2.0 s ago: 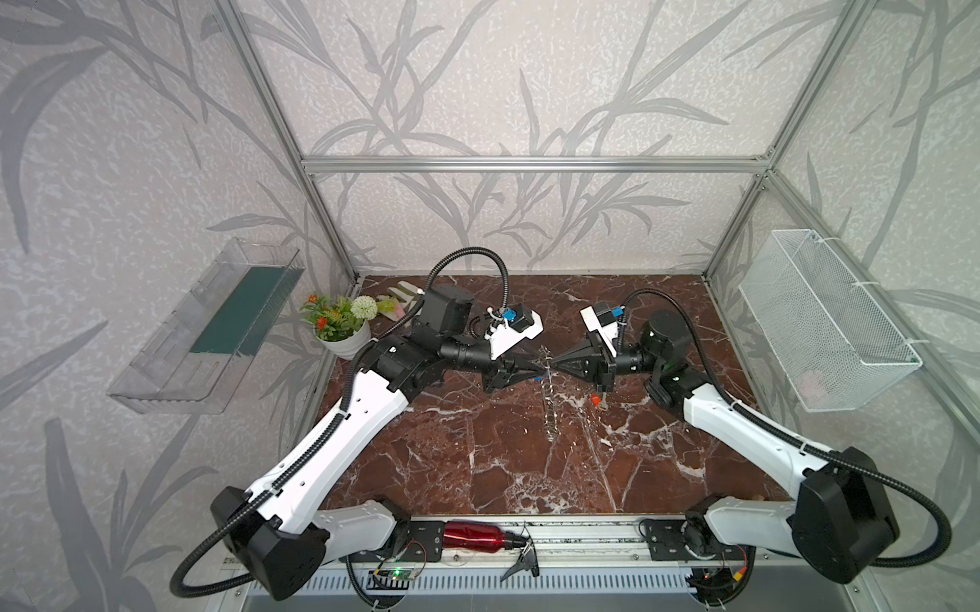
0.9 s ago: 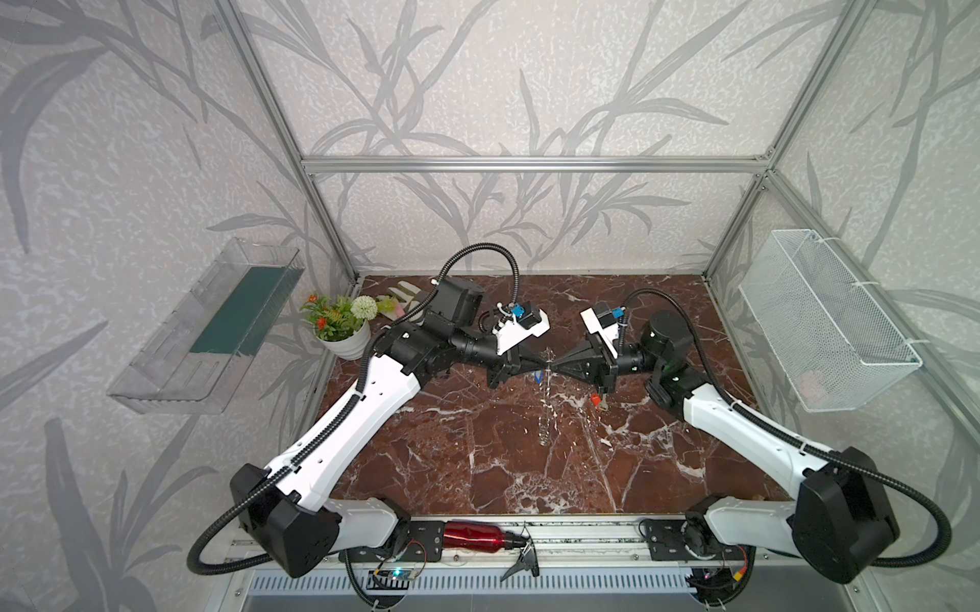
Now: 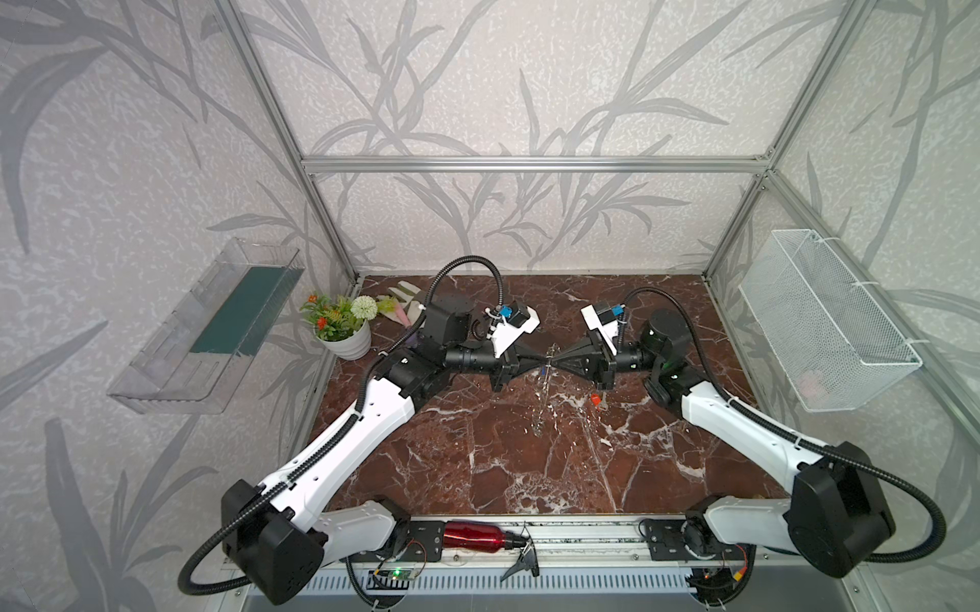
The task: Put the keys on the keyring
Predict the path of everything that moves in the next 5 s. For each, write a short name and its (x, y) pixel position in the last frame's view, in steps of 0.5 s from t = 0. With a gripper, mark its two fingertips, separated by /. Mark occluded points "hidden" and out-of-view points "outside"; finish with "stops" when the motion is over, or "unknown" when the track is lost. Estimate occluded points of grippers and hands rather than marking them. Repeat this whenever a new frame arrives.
metal keyring holder with keys: (542, 390) (543, 387) (552, 380) (559, 380) (562, 384) (555, 377) (560, 376) (565, 377) (565, 379) (559, 381) (557, 392)
left gripper: (548, 358)/(548, 363) (547, 354)/(547, 359) (548, 348)/(548, 352) (547, 348)/(547, 352) (555, 355)/(555, 359) (559, 345)/(559, 350) (562, 341)/(562, 346) (561, 342)/(561, 347) (559, 346)/(559, 350) (540, 357)/(539, 366) (551, 364)/(550, 373)
right gripper: (550, 358)/(550, 364) (550, 354)/(550, 359) (551, 339)/(554, 357) (568, 323)/(568, 340) (568, 329)/(568, 344) (567, 335)/(567, 346) (562, 339)/(564, 346) (560, 340)/(562, 347) (559, 343)/(561, 349) (557, 350)/(558, 356) (557, 357)/(557, 363)

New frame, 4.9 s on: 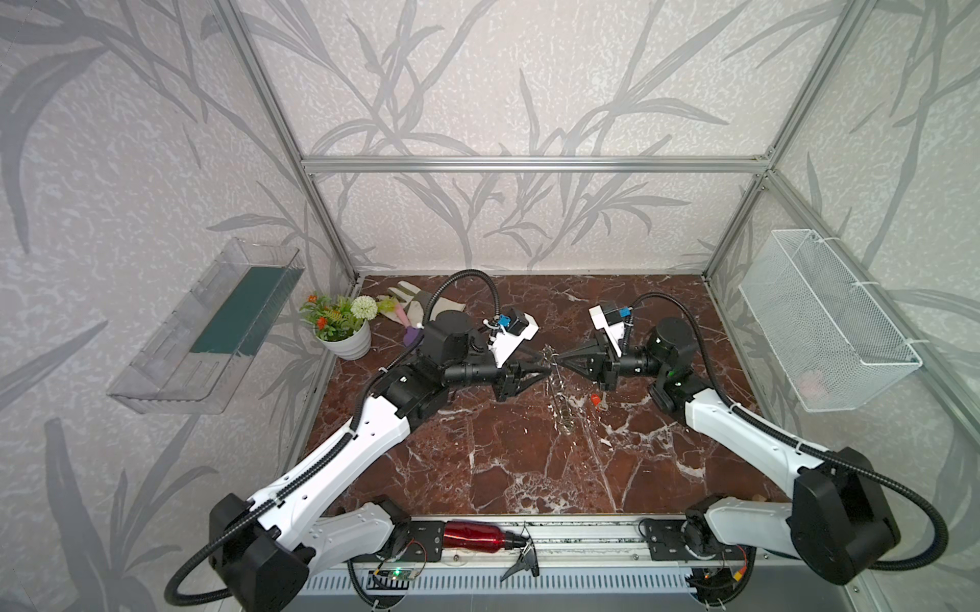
right gripper: (557, 356)/(557, 363) (554, 360)/(554, 366) (553, 361)/(553, 367) (553, 360)/(554, 368) (562, 353)/(563, 362) (577, 341)/(577, 352) (576, 346)/(576, 355) (577, 348)/(577, 356) (577, 349)/(577, 356) (573, 352)/(573, 360) (568, 352)/(568, 360)

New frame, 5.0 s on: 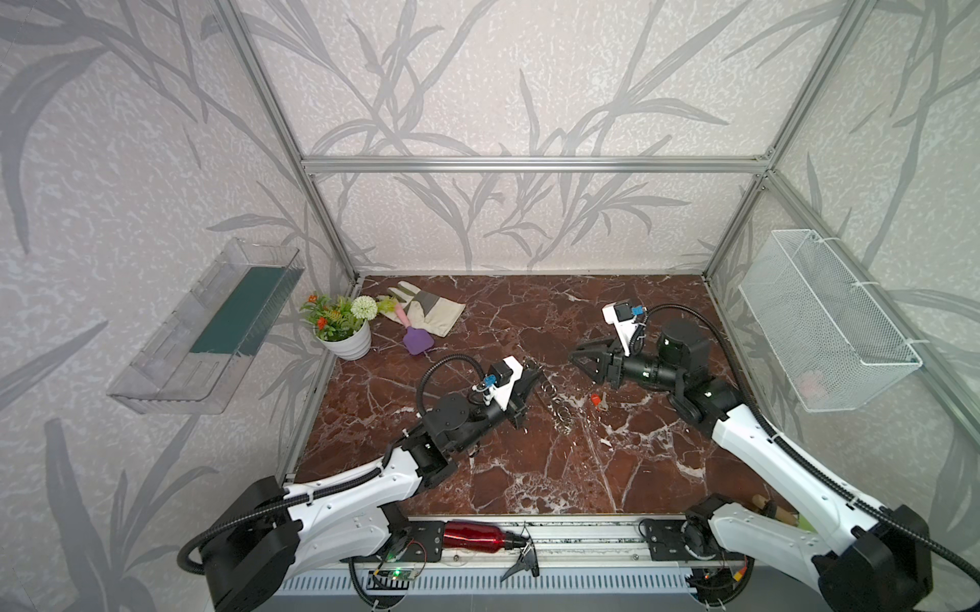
left gripper: (539, 369)/(541, 373) (527, 373)/(528, 378) (540, 383)/(542, 388) (544, 394)/(546, 398) (542, 390)/(545, 395) (536, 378)/(539, 382) (539, 366)/(541, 370) stops
right gripper: (568, 352)/(568, 360) (570, 347)/(570, 356) (566, 350)/(566, 359) (564, 355)/(564, 363) (563, 357)/(563, 366) (563, 358)/(563, 369) (556, 355)/(556, 366) (548, 358)/(548, 366) stops

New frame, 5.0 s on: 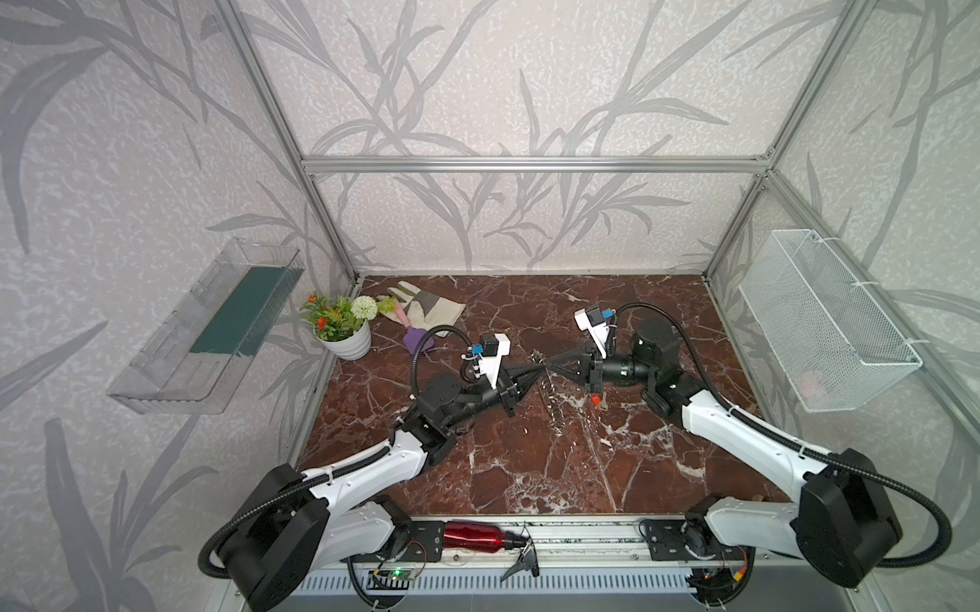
metal keyring holder with keys: (547, 389) (544, 387) (545, 389) (562, 396) (567, 404) (568, 405) (568, 409) (567, 410) (568, 410) (569, 407) (549, 392)
left gripper: (544, 364)/(544, 369) (542, 363)/(542, 367) (541, 361)/(542, 366) (551, 372)/(553, 376) (556, 379)/(557, 384) (559, 381)/(560, 386) (559, 382)/(560, 387) (560, 384)/(562, 389) (562, 386)/(563, 391) (562, 384)/(563, 389) (541, 370)/(538, 379)
right gripper: (544, 361)/(545, 367) (542, 360)/(544, 366) (563, 346)/(565, 353) (579, 350)/(580, 358) (565, 369)/(568, 375) (562, 370)/(565, 376) (560, 372)/(563, 378) (559, 373)/(562, 379) (560, 374)/(563, 381) (560, 375)/(563, 381) (553, 368)/(557, 374)

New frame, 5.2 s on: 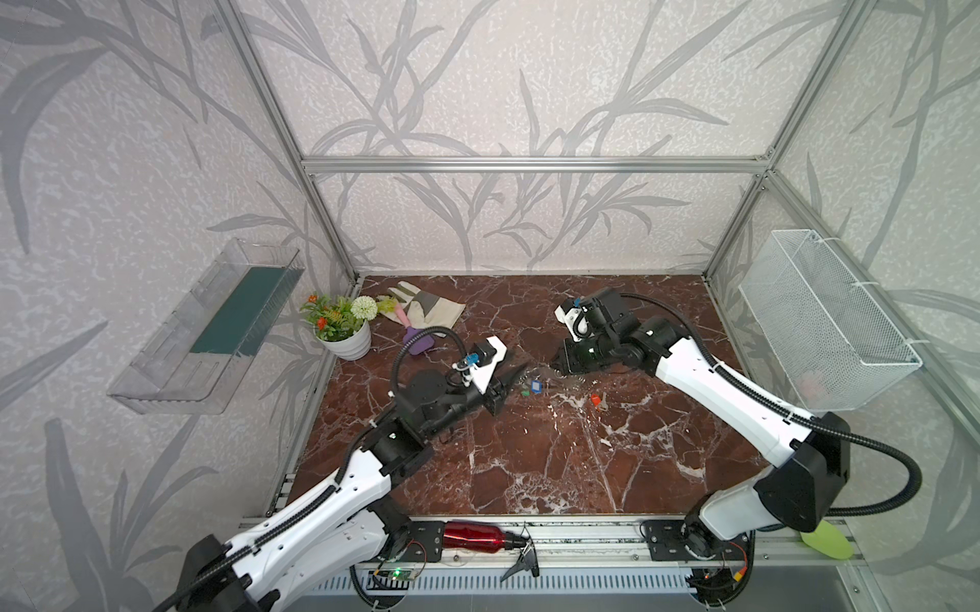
metal keyring holder with keys: (536, 382) (537, 395) (537, 402) (534, 403) (535, 403) (540, 401) (545, 399) (560, 409) (560, 403) stops
left gripper: (527, 361)/(521, 373) (526, 356)/(523, 365) (537, 364)/(537, 370) (539, 367)/(538, 373) (542, 369)/(541, 375) (546, 369)/(544, 375) (550, 369)/(548, 375) (557, 381)/(557, 386) stops
right gripper: (550, 364)/(553, 369) (542, 366)/(544, 370) (537, 368)/(538, 373) (538, 368)/(539, 372) (540, 366)/(542, 371) (543, 363)/(545, 367) (547, 360)/(548, 364) (576, 343)/(577, 349) (577, 340)/(577, 347) (573, 342)/(575, 350) (569, 346)/(571, 354)

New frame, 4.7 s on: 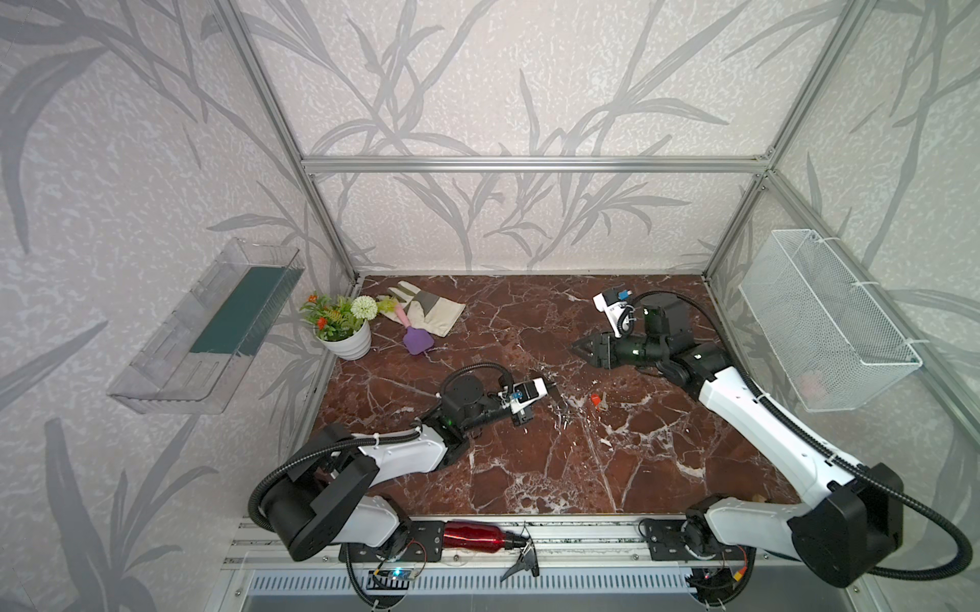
metal keyring holder with keys: (557, 402) (556, 398) (554, 387) (555, 384) (557, 383) (560, 383) (561, 382) (558, 382) (555, 382) stops
left gripper: (551, 382)/(553, 387) (551, 378)/(553, 382) (550, 367)/(551, 372) (550, 359)/(552, 364) (553, 358)/(554, 363) (556, 357)/(557, 362) (558, 357)/(558, 361) (556, 357)/(556, 362) stops
right gripper: (571, 344)/(573, 352) (568, 347)/(570, 355) (585, 356)/(585, 364) (578, 352)/(579, 361) (571, 350)/(573, 358) (565, 349)/(567, 355) (560, 348)/(561, 354) (557, 349)/(559, 355) (554, 351)/(556, 357) stops

